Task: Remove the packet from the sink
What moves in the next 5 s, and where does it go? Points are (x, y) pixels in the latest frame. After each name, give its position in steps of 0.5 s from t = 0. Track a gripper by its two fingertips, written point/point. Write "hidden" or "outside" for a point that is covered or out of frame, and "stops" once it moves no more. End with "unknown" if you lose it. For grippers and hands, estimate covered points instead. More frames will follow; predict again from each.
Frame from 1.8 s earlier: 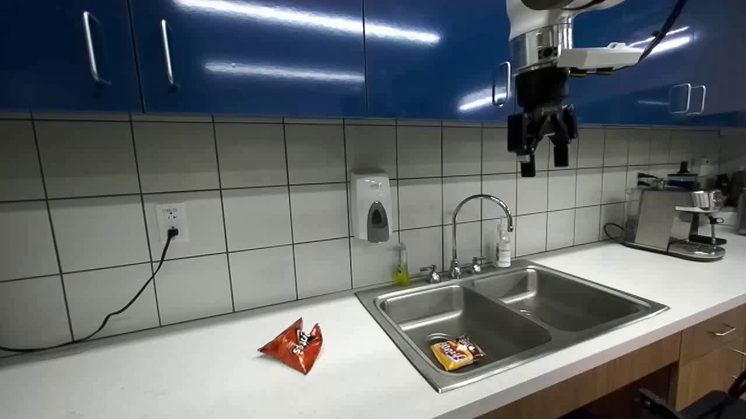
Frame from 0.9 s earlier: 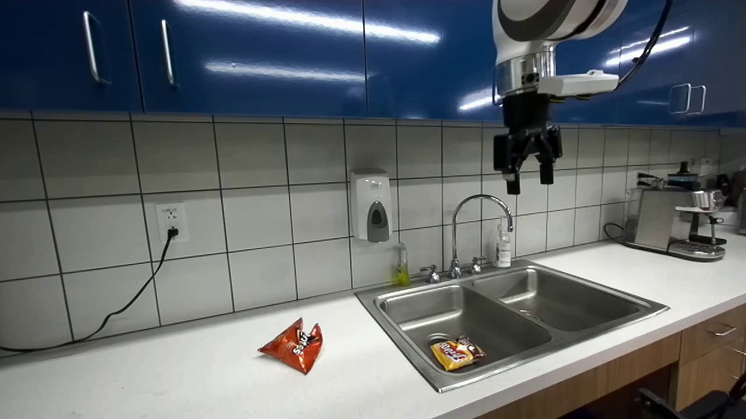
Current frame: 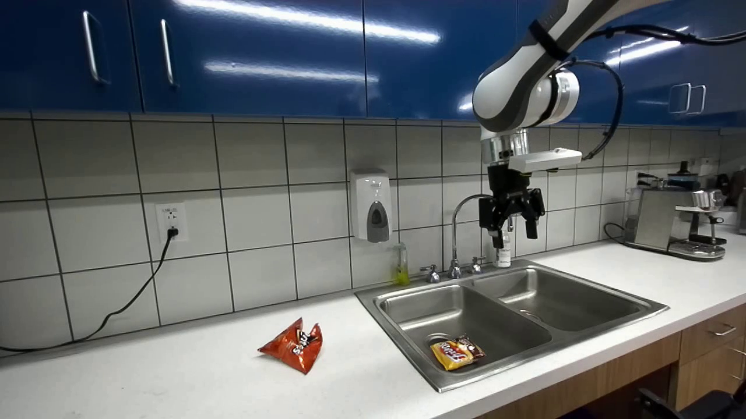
gripper: (530, 238)/(501, 248) (533, 262)/(503, 271) (528, 285)/(499, 295) (509, 293)/(480, 302) (495, 303)/(468, 312) (491, 316)/(466, 325) (485, 331)/(460, 341) (480, 343)/(455, 353) (472, 341)/(448, 352) (472, 343)/(447, 354) (469, 348)/(456, 354)

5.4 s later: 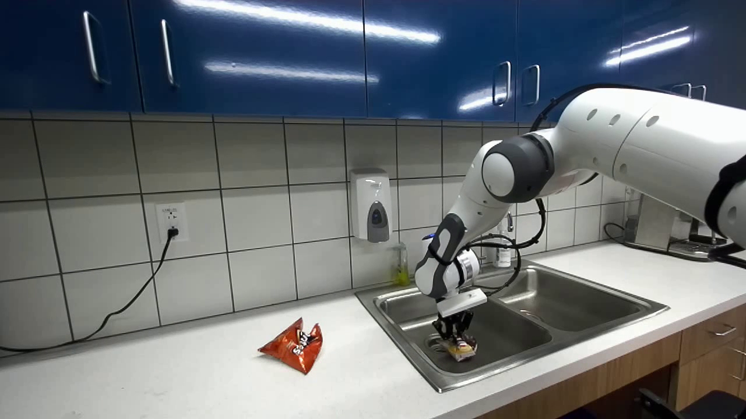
yellow and brown snack packet: (459, 347) (458, 342) (456, 338) (460, 325) (465, 310) (469, 309) (452, 318) (433, 336) (413, 349) (396, 359) (385, 368)
gripper: (461, 343)/(458, 345) (461, 342)/(459, 342) (458, 334)/(457, 335) (458, 315)/(456, 316) (467, 304)/(465, 305) (472, 303)/(470, 304) (452, 309)/(451, 311) (434, 325)/(432, 326) (415, 339)/(414, 341) (397, 349)/(395, 351) (386, 358)/(385, 360)

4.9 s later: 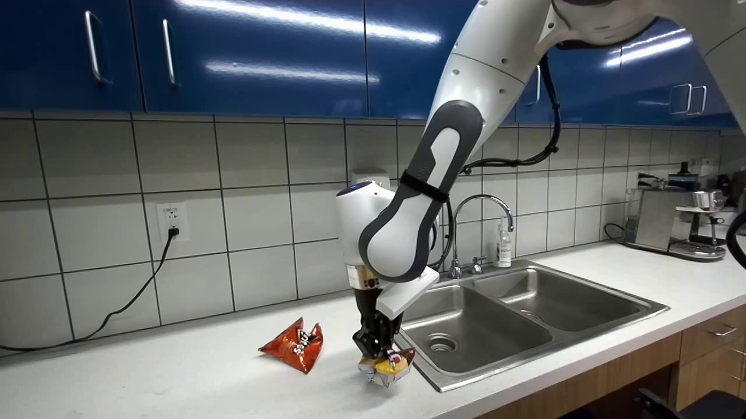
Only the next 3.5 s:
yellow and brown snack packet: (386, 367) (384, 373) (382, 378) stops
gripper: (387, 356)/(386, 358) (386, 363)/(384, 365) (384, 367)/(382, 369) (388, 361)/(375, 375) (389, 341)/(362, 369) (391, 332)/(364, 359) (412, 312)/(382, 332) (439, 301)/(410, 319)

